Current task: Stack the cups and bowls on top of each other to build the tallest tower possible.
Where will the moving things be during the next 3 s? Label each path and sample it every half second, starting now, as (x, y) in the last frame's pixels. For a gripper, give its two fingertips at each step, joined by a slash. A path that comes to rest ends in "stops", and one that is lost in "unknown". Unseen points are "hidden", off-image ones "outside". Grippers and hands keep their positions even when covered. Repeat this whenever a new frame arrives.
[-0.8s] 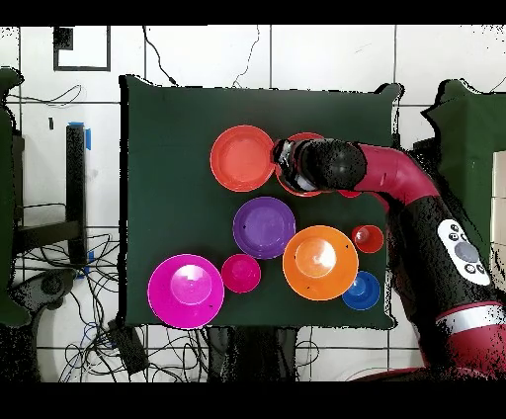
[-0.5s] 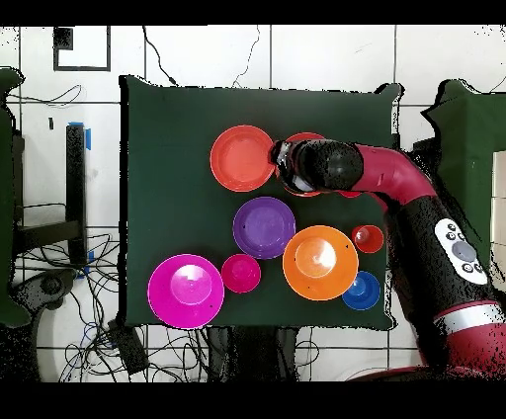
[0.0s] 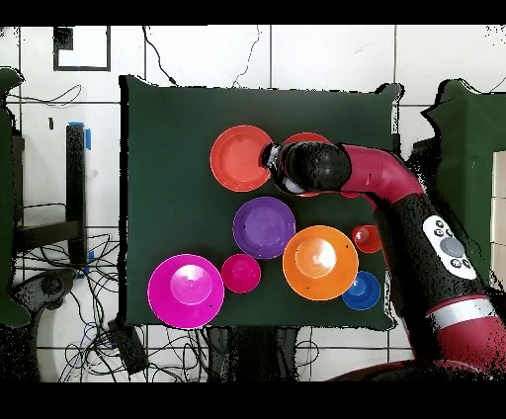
gripper: (267, 155)/(282, 160) (252, 157)/(260, 160) (243, 163)/(243, 163) (248, 166)/(248, 166) (271, 165)/(271, 165) (278, 163)/(278, 163) (279, 160)/(279, 160)

